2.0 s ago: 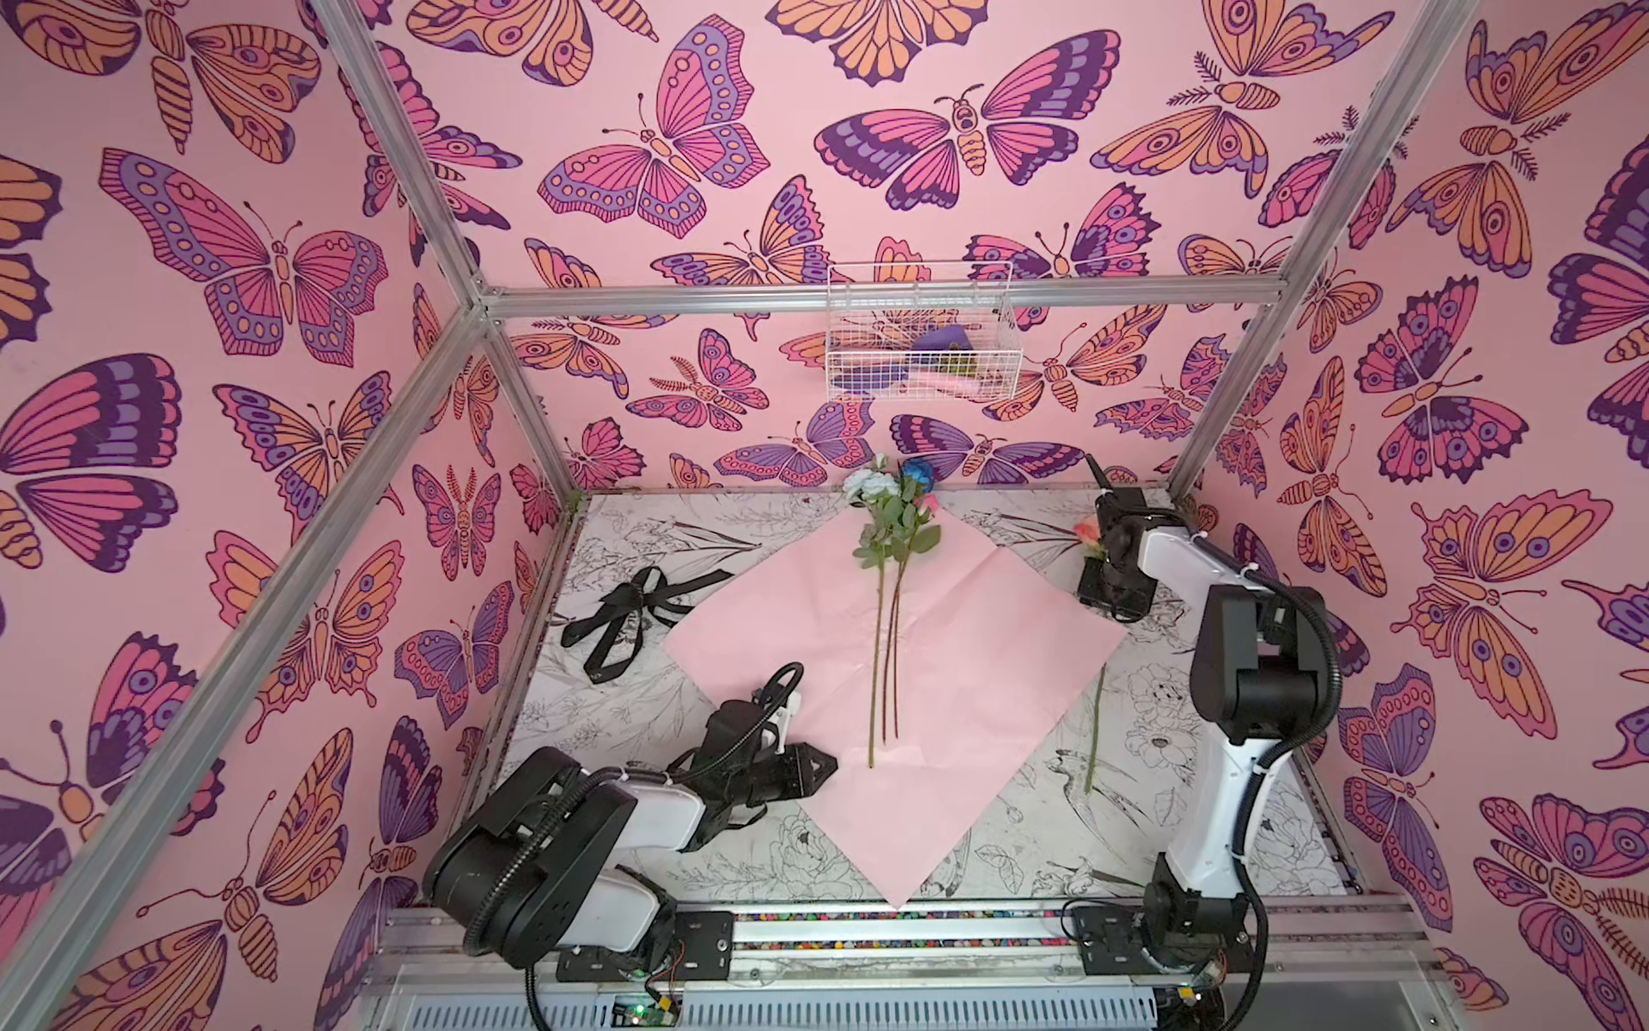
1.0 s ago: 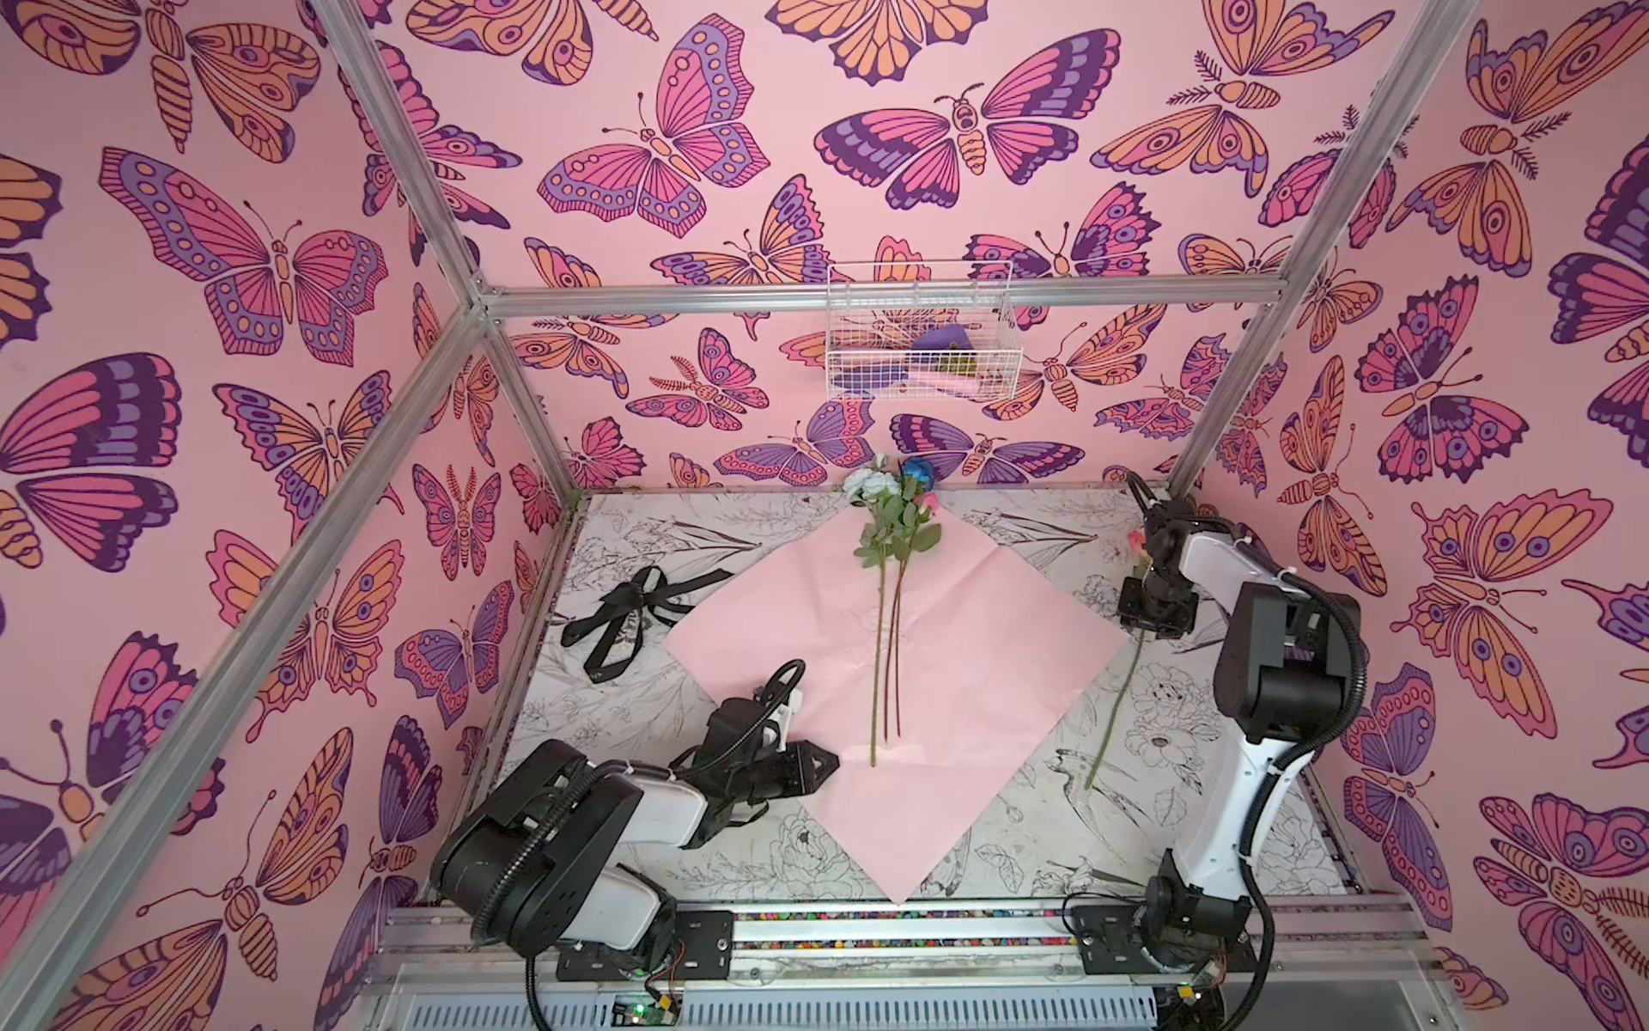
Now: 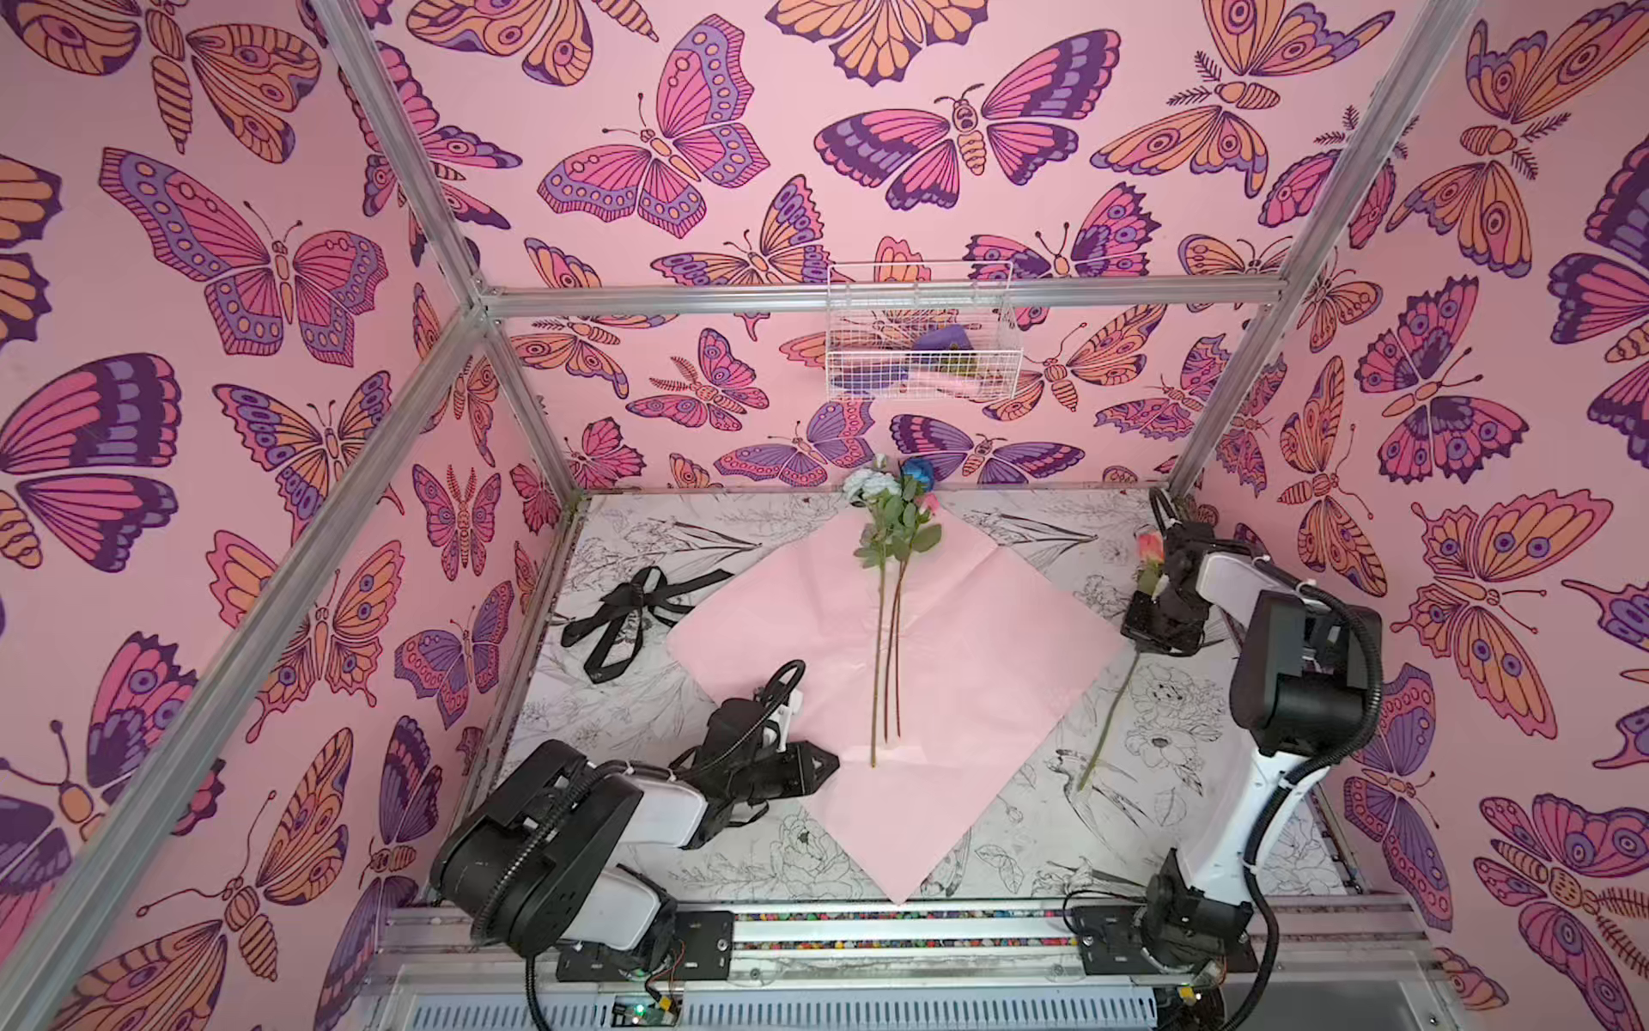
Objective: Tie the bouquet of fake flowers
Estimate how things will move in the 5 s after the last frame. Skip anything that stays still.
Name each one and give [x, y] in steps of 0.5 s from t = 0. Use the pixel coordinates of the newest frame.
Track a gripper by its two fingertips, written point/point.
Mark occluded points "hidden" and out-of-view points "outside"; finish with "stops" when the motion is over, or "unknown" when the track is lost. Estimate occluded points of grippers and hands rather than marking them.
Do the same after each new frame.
pink-orange fake rose: [1139, 629] [1111, 603] [1032, 568] [943, 548] [891, 558] [871, 563] [866, 569] stops
robot's left gripper: [828, 764]/[836, 763] [828, 764]/[836, 763] [829, 764]/[837, 763] [829, 764]/[837, 763] [829, 764]/[837, 763] [829, 764]/[837, 763] [829, 765]/[836, 763] [828, 765]/[836, 764] [826, 768]/[834, 767] [824, 770]/[834, 768] [789, 774]/[815, 767]
robot's right gripper: [1137, 646]/[1138, 647] [1123, 635]/[1125, 636] [1027, 622]/[1029, 622] [927, 584]/[929, 584] [880, 586]/[882, 586] [874, 594]/[875, 594] [874, 595]/[876, 595] [868, 597]/[883, 598] [877, 587]/[897, 589] [914, 702]/[941, 698] [911, 735]/[937, 729]

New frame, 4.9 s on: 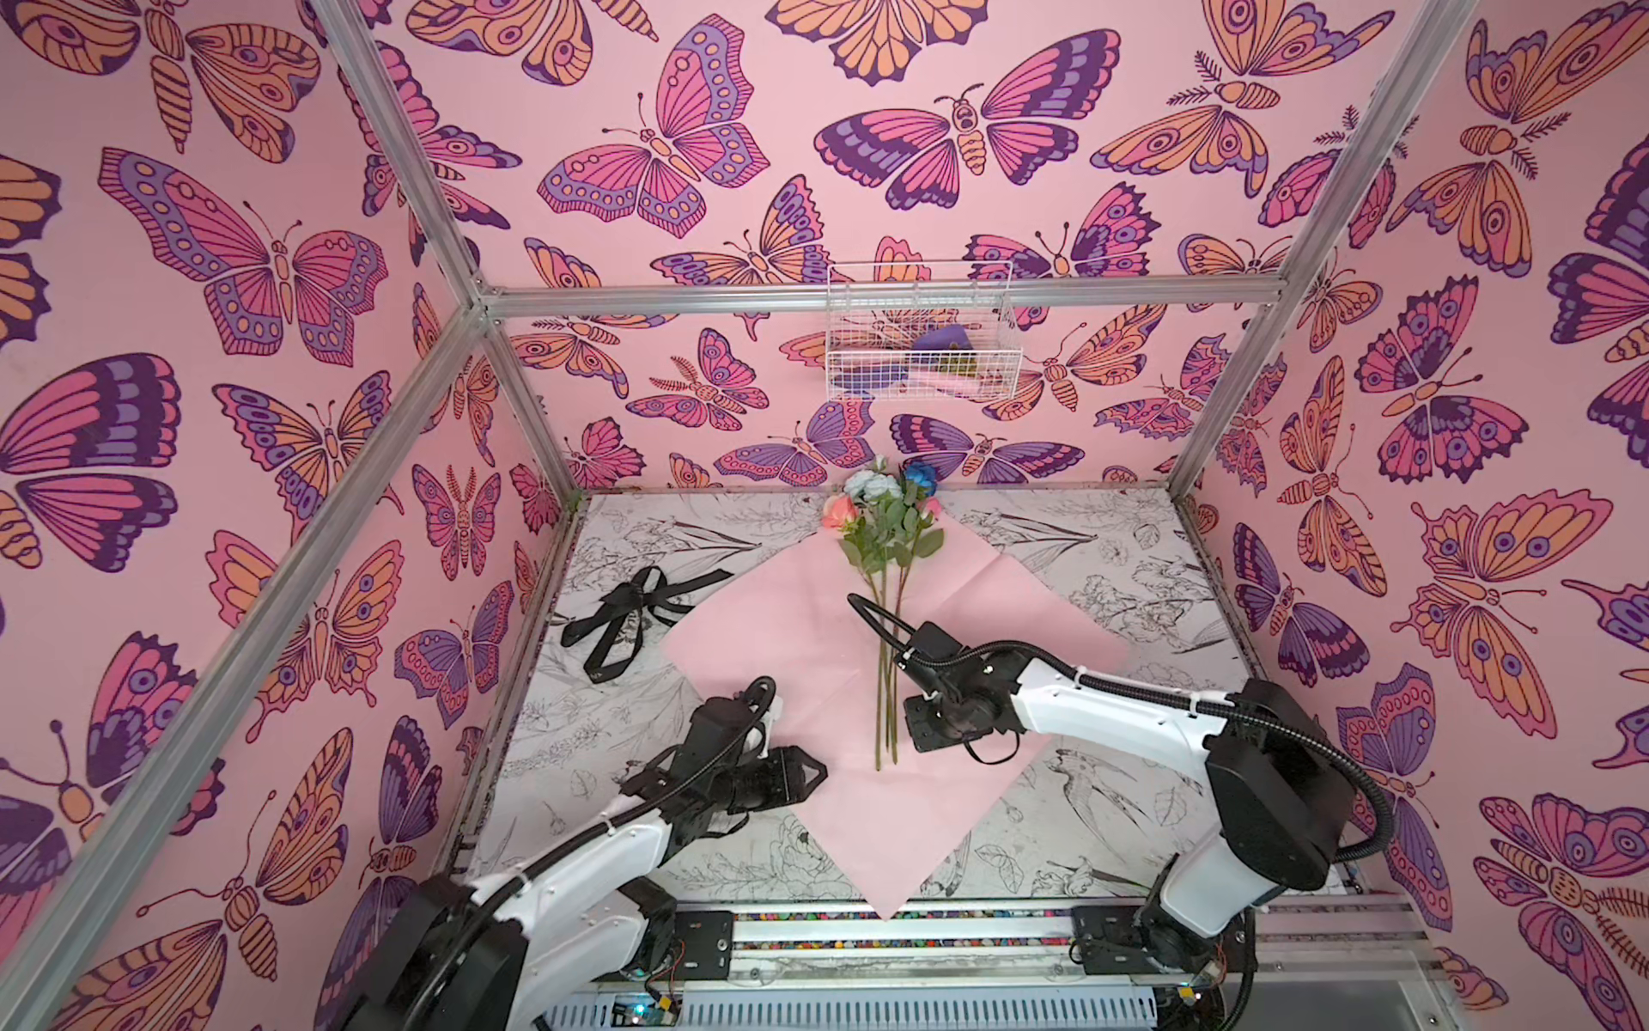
robot's left gripper: [801, 776]/[824, 771] [755, 804]/[800, 785] [770, 798]/[813, 780] [781, 777]/[820, 764] [798, 763]/[828, 755] [804, 761]/[832, 753] [810, 765]/[836, 752] [817, 767]/[841, 750] [820, 762]/[842, 744] [801, 780]/[828, 759] [774, 765]/[803, 754]
robot's right gripper: [912, 734]/[938, 728] [904, 735]/[931, 729] [900, 731]/[926, 726] [895, 726]/[921, 720] [891, 726]/[916, 721] [907, 776]/[943, 747] [906, 874]/[949, 805] [885, 904]/[919, 829] [876, 907]/[912, 835] [890, 857]/[925, 811] [894, 832]/[932, 785]

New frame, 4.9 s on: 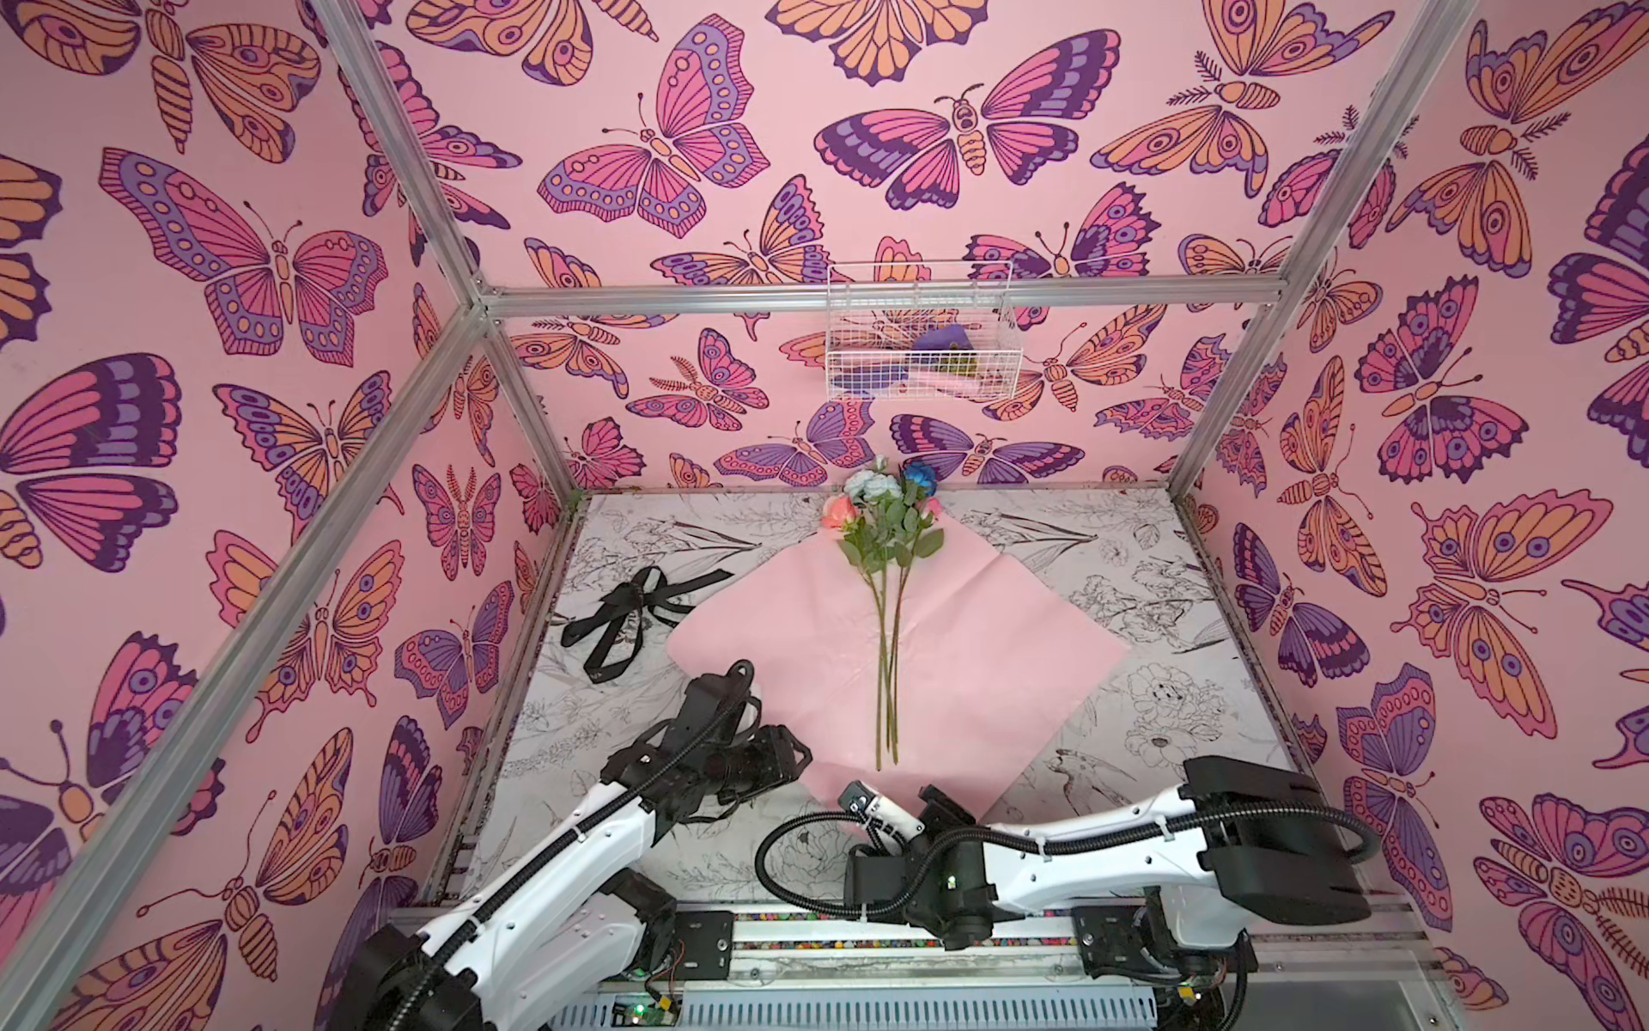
robot's left gripper: [779, 767]/[808, 755] [765, 748]/[805, 747] [785, 720]/[824, 731] [780, 715]/[818, 718] [764, 733]/[795, 728] [771, 743]/[801, 739] [791, 758]/[820, 756] [814, 740]/[841, 738] [806, 738]/[829, 732] stops
robot's right gripper: [893, 840]/[928, 793] [900, 809]/[941, 762] [903, 792]/[934, 759] [888, 764]/[893, 759] [875, 738]/[879, 732] [856, 703]/[858, 700] [849, 702]/[851, 698] [848, 693]/[850, 689] [841, 692]/[851, 674] [856, 639]/[882, 616] [884, 731]/[904, 723]

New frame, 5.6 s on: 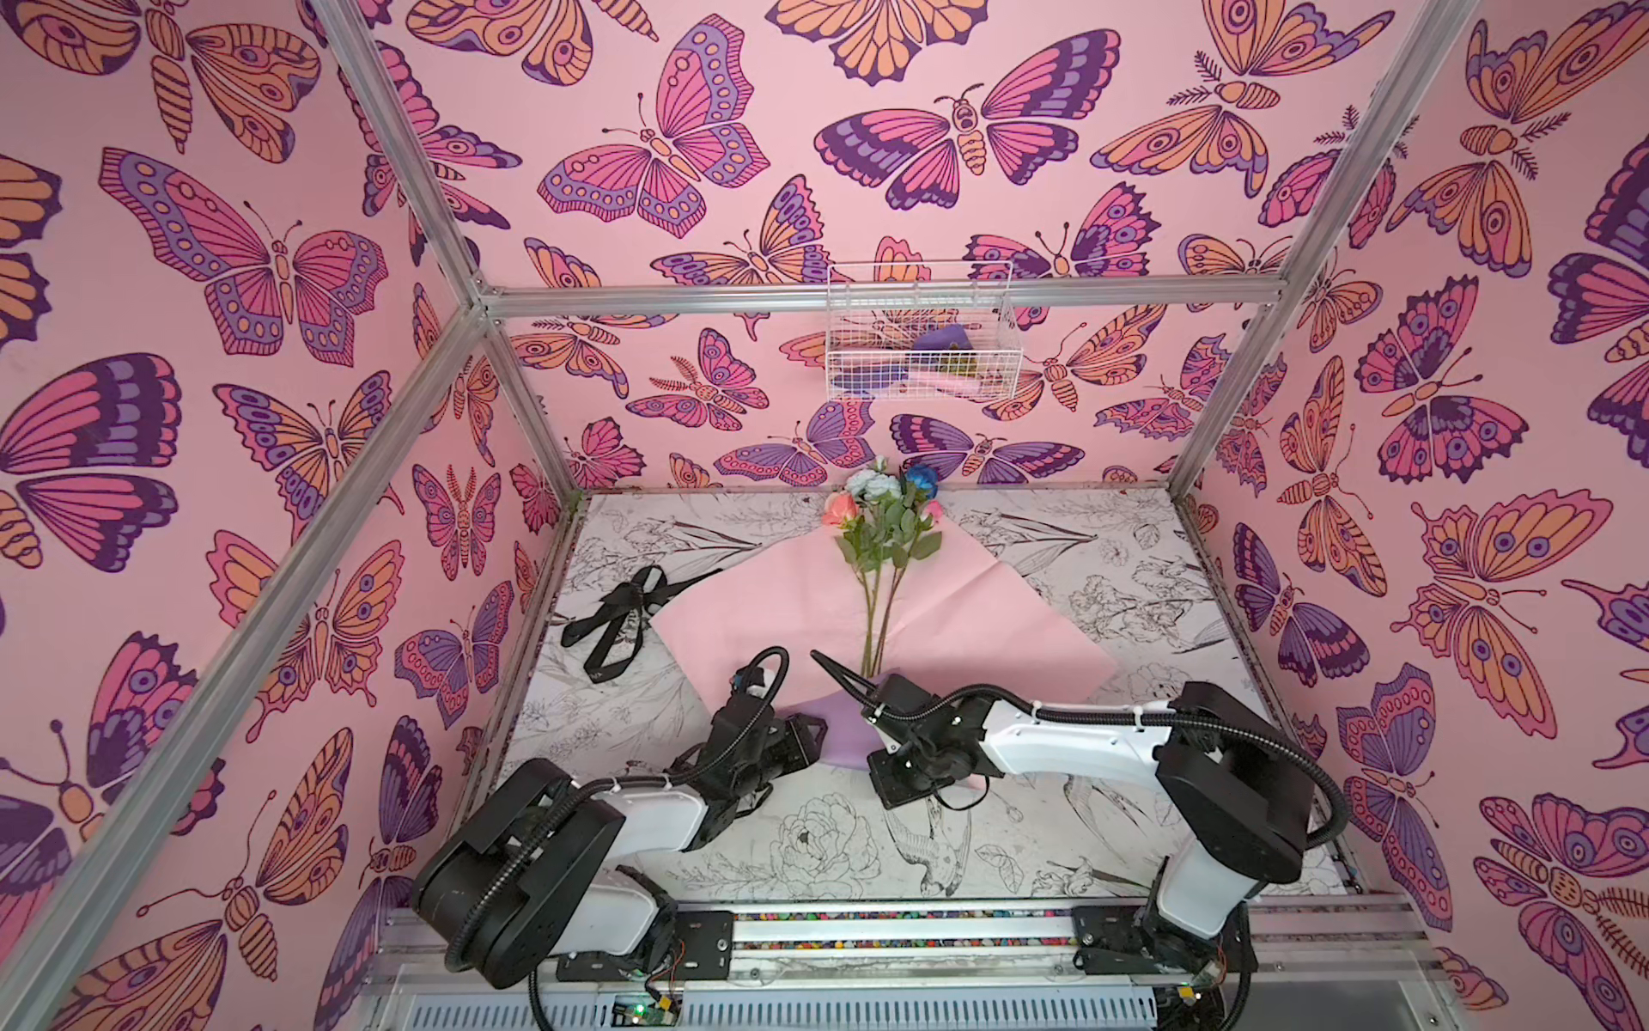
robot's left gripper: [802, 732]/[824, 724] [803, 724]/[827, 716] [818, 716]/[832, 712] [863, 739]/[870, 738] [865, 740]/[872, 739] [872, 733]/[879, 731] [874, 734]/[881, 732] [877, 731]/[886, 729] [857, 720]/[869, 718] [855, 725]/[866, 723] [871, 727]/[881, 725]
robot's right gripper: [878, 792]/[884, 790] [887, 767]/[894, 766] [897, 761]/[905, 759] [918, 759]/[927, 758] [926, 758]/[934, 759] [948, 758]/[954, 759] [979, 750]/[984, 751] [986, 745]/[1013, 754] [958, 753]/[988, 757] [951, 757]/[961, 758] [975, 750]/[976, 750]

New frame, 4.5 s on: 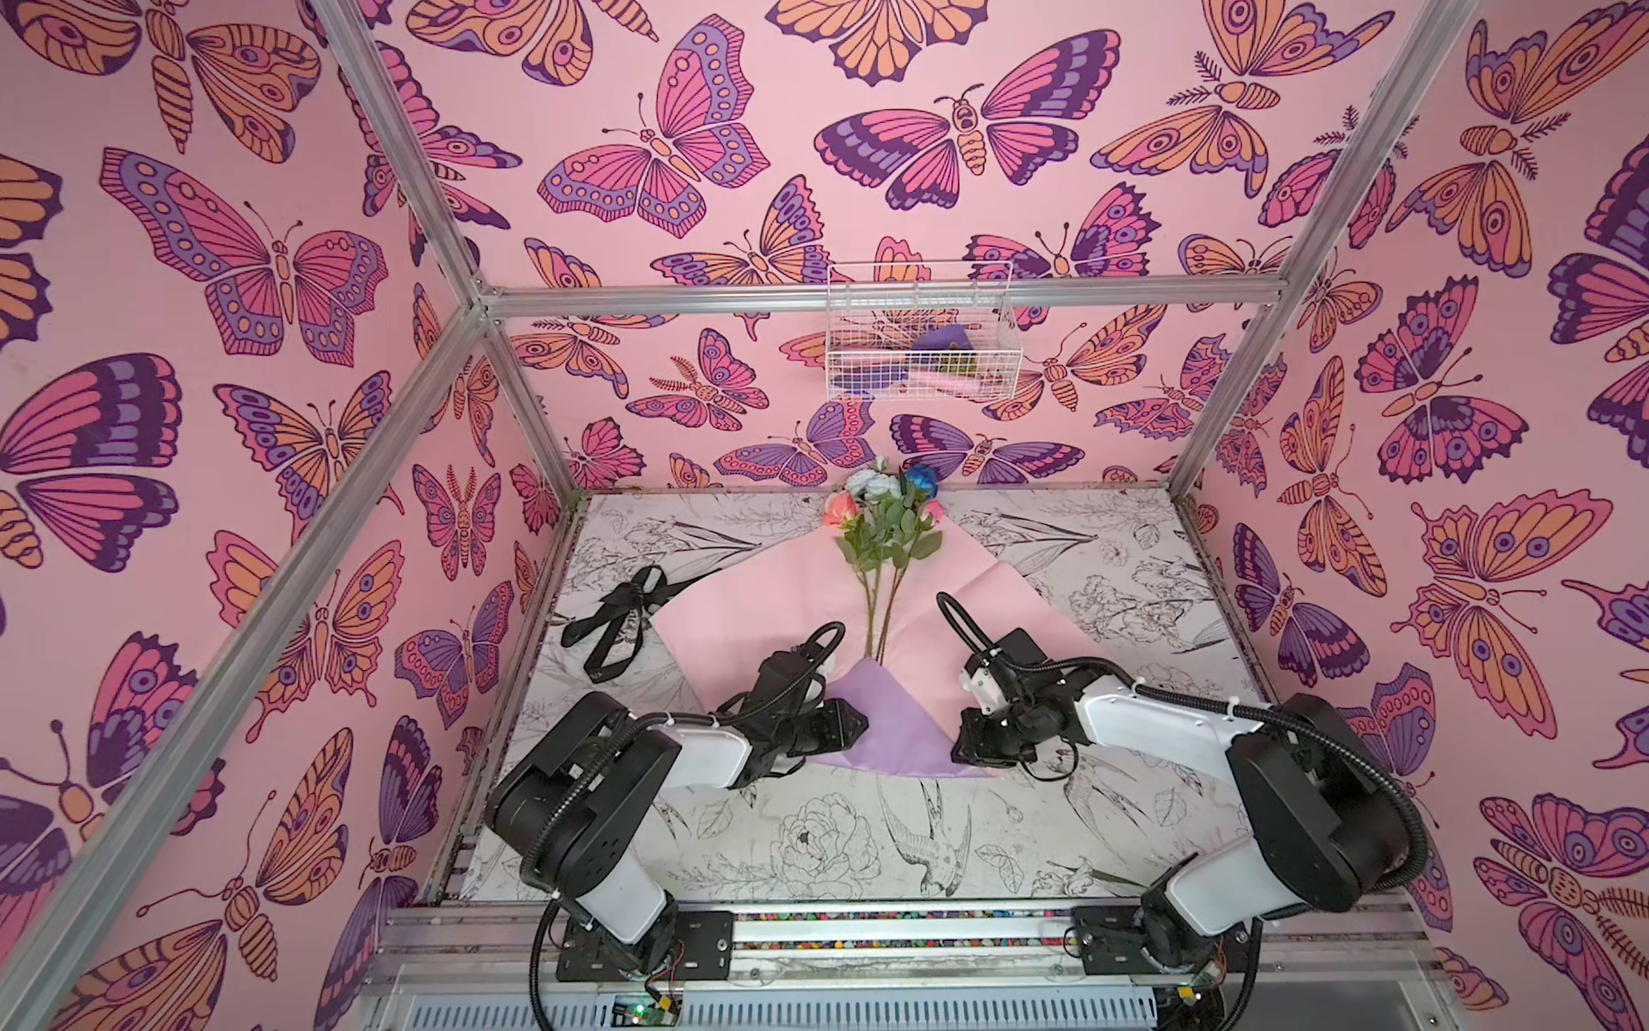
robot's left gripper: [855, 725]/[866, 723] [871, 727]/[881, 725] [872, 733]/[884, 731] [860, 731]/[873, 728] [838, 746]/[849, 743] [810, 751]/[832, 742] [760, 763]/[804, 735] [779, 761]/[813, 736] [769, 757]/[786, 740] stops
robot's right gripper: [951, 757]/[961, 758] [975, 750]/[976, 750] [985, 745]/[1002, 749] [981, 718]/[1003, 720] [895, 757]/[909, 757] [868, 748]/[879, 748] [862, 747]/[873, 748] [860, 747]/[870, 747] [860, 746]/[869, 747] [837, 743]/[846, 744] [820, 760]/[827, 760]

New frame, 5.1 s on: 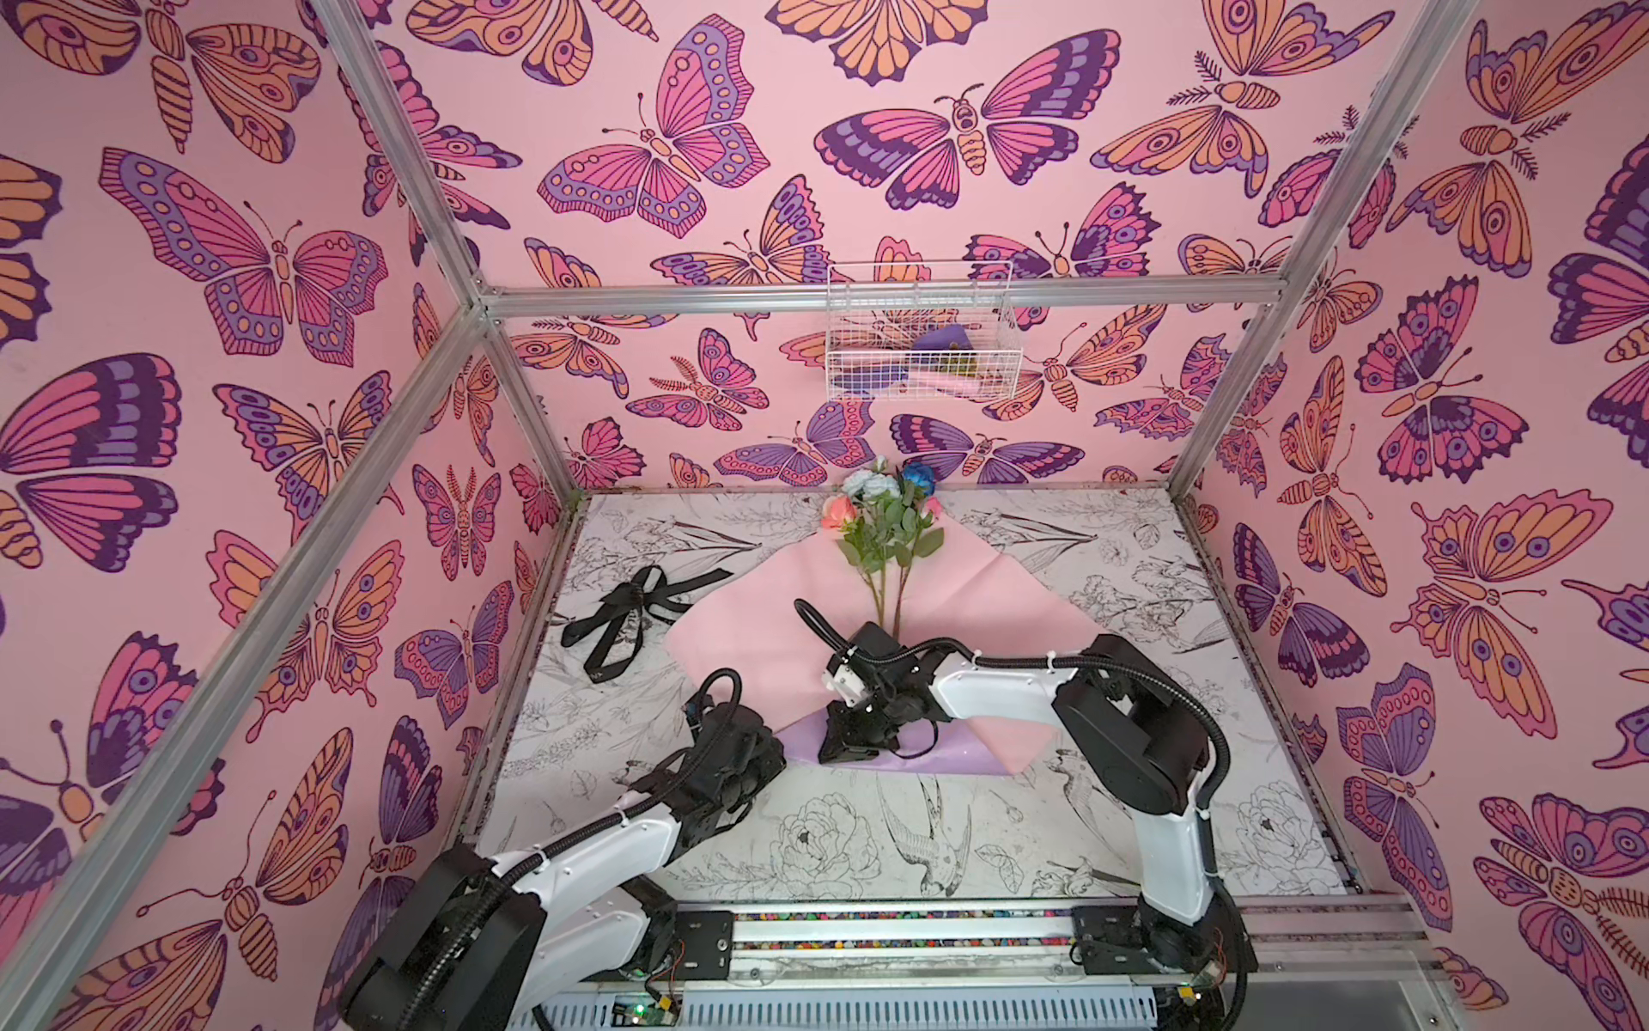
robot's left gripper: [763, 756]/[777, 743] [758, 752]/[768, 745] [760, 740]/[762, 739] [772, 726]/[774, 725] [772, 718]/[790, 711] [667, 711]/[715, 671] [678, 712]/[710, 662] [695, 705]/[723, 658] [716, 680]/[740, 642] [718, 649]/[732, 628] [726, 654]/[729, 651]
robot's right gripper: [818, 760]/[825, 760] [817, 757]/[822, 758] [817, 756]/[822, 757] [821, 748]/[827, 750] [830, 729]/[836, 731] [830, 728]/[836, 730] [830, 728]/[835, 729] [829, 728]/[835, 730] [828, 728]/[834, 729] [823, 718]/[829, 719] [816, 700]/[821, 702]

